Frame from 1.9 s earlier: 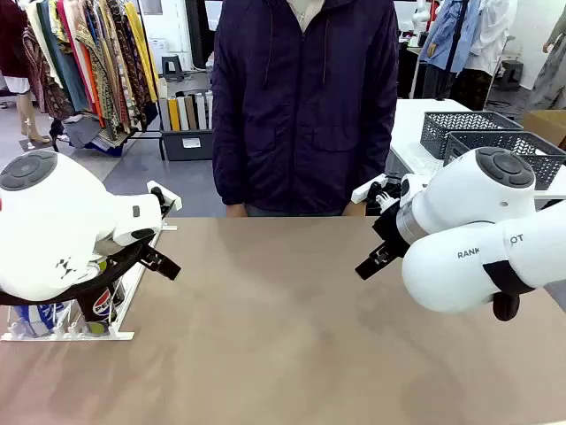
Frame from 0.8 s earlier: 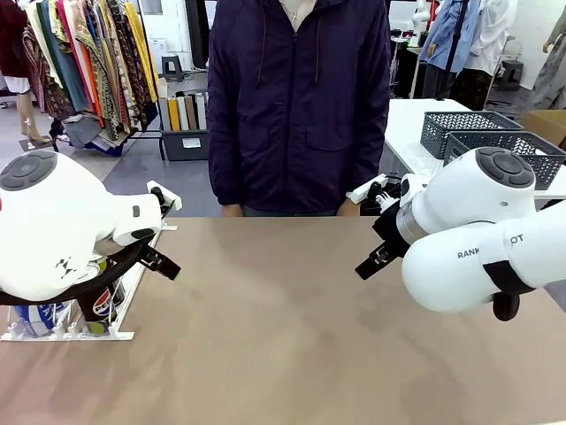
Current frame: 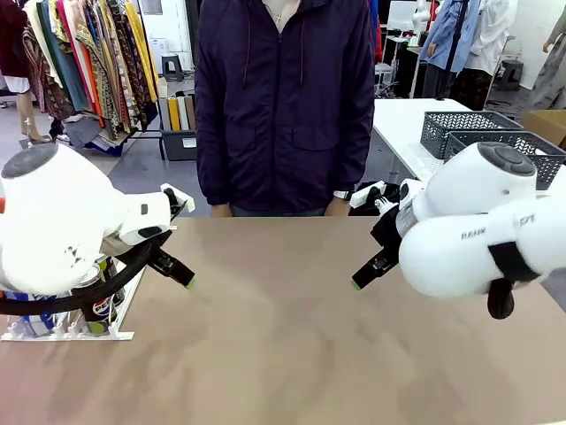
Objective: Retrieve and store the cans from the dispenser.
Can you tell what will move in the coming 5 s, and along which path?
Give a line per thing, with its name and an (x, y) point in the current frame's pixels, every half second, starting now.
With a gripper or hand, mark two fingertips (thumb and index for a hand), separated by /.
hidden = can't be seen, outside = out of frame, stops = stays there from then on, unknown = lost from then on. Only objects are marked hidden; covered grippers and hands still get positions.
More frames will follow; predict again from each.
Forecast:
gray plastic basket: (504, 160) (504, 160) (504, 160) (504, 160) (508, 166) (514, 197) (478, 237) (448, 269) stops
hand on the left: (232, 227)/(225, 236) (227, 229)/(220, 239) outside (480, 144)/(495, 162) (482, 155)/(498, 165) (464, 169)/(476, 181) (415, 186)/(418, 210) (355, 202)/(350, 232) (266, 217)/(259, 226) (240, 229)/(233, 238) (232, 233)/(225, 242)
hand on the right: (325, 218)/(331, 229) (321, 214)/(328, 226) (363, 205)/(372, 212) (427, 150)/(429, 160) (463, 138)/(461, 144) (480, 156)/(476, 160) (448, 181)/(466, 181) (408, 203)/(440, 202) (352, 214)/(359, 222) (340, 218)/(347, 228) (341, 224)/(346, 234)
robot's left gripper: (194, 286)/(166, 270) (108, 186)/(105, 206) outside outside outside outside outside outside (26, 264)/outside (34, 282)/outside (41, 292)/outside
robot's right gripper: (393, 281)/(363, 298) (445, 229)/(427, 215) outside outside outside outside outside outside stops

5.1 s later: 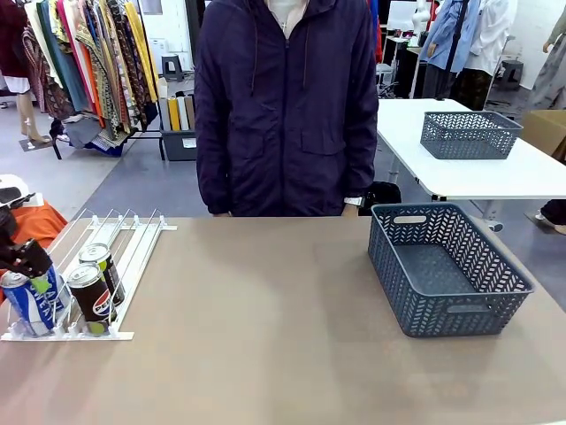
blue Pocari Sweat can: (28, 302) (28, 302) (28, 302) (29, 289) (0, 227) (0, 226) (62, 227) (250, 249) (281, 287) (273, 284) (270, 295)
blue Pocari Sweat can: (44, 280) (44, 280) (44, 280) (43, 282) (27, 302) stops
hand on the left: (232, 233)/(225, 243) (240, 228)/(233, 237) (269, 227)/(261, 237) (284, 223)/(276, 234) (270, 223)/(262, 234) (261, 225)/(254, 236) (255, 228)/(248, 238) stops
hand on the right: (341, 225)/(347, 235) (345, 220)/(351, 231) (363, 220)/(370, 231) (385, 220)/(390, 231) (365, 220)/(371, 232) (353, 223)/(359, 234) stops
robot's left gripper: (42, 292)/outside (42, 293)/(3, 296) (37, 294)/(8, 296) (36, 280)/(7, 280) outside outside (70, 213)/(41, 211) (283, 251)/(259, 245) (289, 282)/(266, 274) (286, 281)/(262, 273) (289, 280)/(256, 268)

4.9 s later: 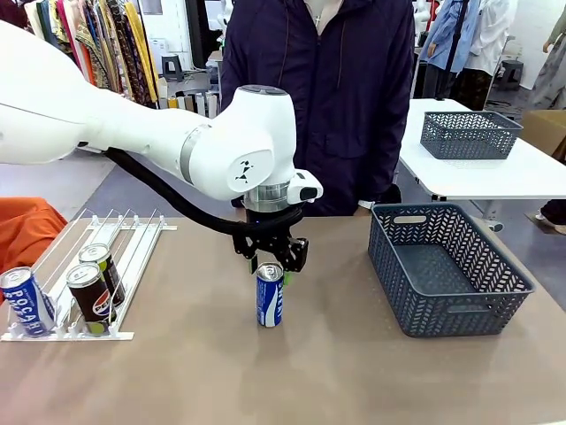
blue Pocari Sweat can: (270, 295) (270, 295) (270, 295) (270, 295) (317, 273) (372, 259) (428, 245) (439, 242) stops
hand on the left: (256, 228)/(249, 238) (257, 227)/(250, 237) (276, 213)/(270, 224) (285, 268)/(266, 281) (324, 240)/(310, 259) (372, 214)/(364, 232) (419, 188)/(418, 205) (328, 193)/(323, 204) (251, 212)/(244, 221) (228, 228)/(221, 239) (232, 232)/(225, 242)
hand on the right: (354, 223)/(360, 234) (354, 223)/(360, 234) (356, 221)/(363, 232) (364, 217)/(370, 228) (370, 214)/(376, 226) outside outside (340, 219)/(346, 230) (337, 220)/(343, 231) (336, 223)/(342, 233) (342, 223)/(348, 233)
robot's left gripper: (287, 282)/(257, 271) (292, 244)/(250, 233) (150, 146)/(115, 154) outside outside outside outside outside outside outside (25, 261)/outside

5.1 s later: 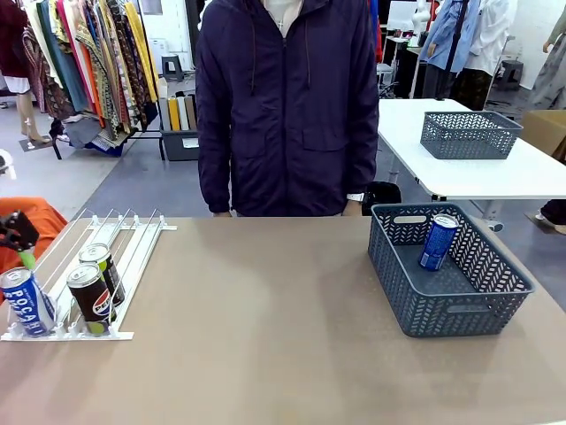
blue Pocari Sweat can: (27, 302) (27, 302) (27, 302) (27, 302) (27, 302) hidden hidden (2, 241) (48, 230) (208, 227) (267, 275)
hand on the left: (232, 232)/(225, 242) (245, 230)/(238, 240) (272, 228)/(265, 237) (283, 223)/(276, 234) (277, 220)/(270, 231) (272, 222)/(264, 233) (266, 225)/(259, 236) stops
hand on the right: (342, 221)/(348, 232) (347, 219)/(354, 231) (371, 218)/(377, 230) (385, 221)/(390, 231) (380, 222)/(386, 233) (371, 221)/(377, 232) (362, 220)/(368, 231) stops
robot's left gripper: (30, 268)/outside (42, 286)/outside (45, 294)/outside (39, 296)/(1, 303) (37, 297)/(4, 302) (21, 266)/outside outside outside (60, 210)/(26, 212) (234, 227)/(209, 220) (281, 286)/(259, 278)

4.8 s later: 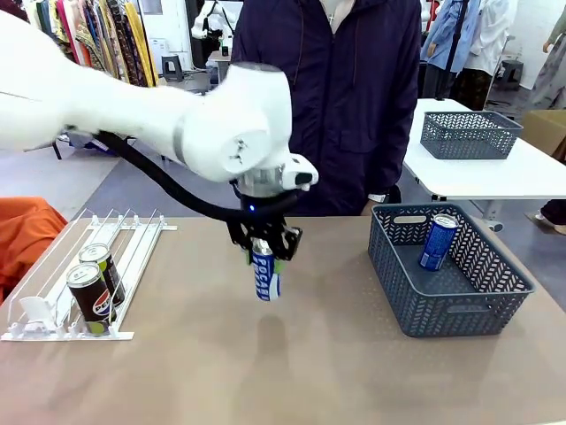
blue Pocari Sweat can: (265, 269) (270, 284) (270, 287) (271, 290) (271, 290) (271, 290) (300, 256) (357, 229) (407, 233) (407, 238) (408, 238)
hand on the left: (265, 227)/(258, 237) outside outside outside (292, 201)/(286, 210) (289, 239)/(262, 250) (310, 221)/(290, 236) (363, 207)/(355, 224) (420, 219)/(412, 236) (381, 200)/(375, 212) (313, 204)/(306, 214)
hand on the right: (362, 220)/(368, 230) (362, 220)/(368, 230) (362, 220)/(368, 231) (363, 220)/(369, 231) (364, 220)/(370, 231) (366, 218)/(373, 229) (370, 217)/(376, 227) (372, 216)/(378, 227) outside (394, 220)/(400, 231) (393, 221)/(399, 232)
robot's left gripper: (275, 268)/(252, 259) (281, 286)/(259, 279) (283, 285)/(257, 276) (285, 254)/(245, 242) (180, 168)/(137, 175) outside outside outside outside (16, 197)/outside (94, 229)/(48, 241)

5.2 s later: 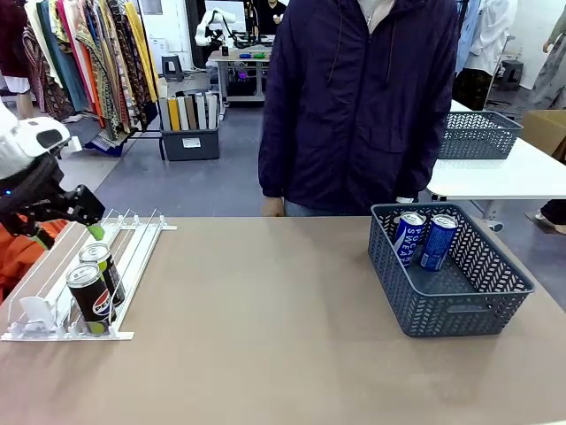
gray plastic basket: (448, 269) (448, 269) (448, 269) (448, 269) (443, 263) (433, 226) (485, 171) (493, 167) (502, 163) (508, 161) (508, 161)
blue Pocari Sweat can: (439, 242) (439, 242) (439, 242) (439, 242) (434, 237) (420, 208) (453, 164) (468, 162) (483, 159) (493, 158) (493, 158)
blue Pocari Sweat can: (408, 238) (408, 238) (408, 238) (408, 238) (403, 234) (401, 205) (462, 159) (472, 156) (483, 153) (489, 151) (489, 151)
black Pepsi can: (92, 299) (92, 299) (92, 299) (92, 299) (92, 299) (92, 299) (87, 294) (71, 267) (55, 241) (51, 225) (63, 224)
black Pepsi can: (103, 275) (103, 275) (103, 275) (103, 275) (103, 275) (103, 275) (102, 277) (98, 286) (94, 294) (91, 299) (91, 299)
hand on the left: (284, 216)/(277, 226) (290, 215)/(283, 225) (299, 218)/(293, 228) (341, 201)/(340, 211) (378, 211)/(376, 241) (376, 186)/(384, 212) (434, 162)/(447, 175) (381, 186)/(387, 198) (329, 210)/(326, 220) (281, 224)/(274, 234) (240, 225)/(233, 236)
hand on the right: (393, 221)/(398, 232) (395, 220)/(401, 230) (407, 216)/(413, 226) (448, 203)/(459, 211) (442, 208)/(457, 209) (414, 179)/(429, 179) (426, 146)/(436, 143) (404, 171)/(413, 173) (383, 196)/(390, 202) (362, 213)/(368, 222) (340, 216)/(346, 228)
robot's left gripper: (100, 238)/(54, 245) (108, 248)/(63, 254) (113, 271)/(66, 277) (112, 281)/(65, 285) (110, 283)/(62, 286) (106, 284)/(73, 286) (105, 284)/(74, 287) (97, 262)/(63, 266) (60, 215)/(19, 222) (60, 202)/(21, 212) (81, 201)/(43, 210)

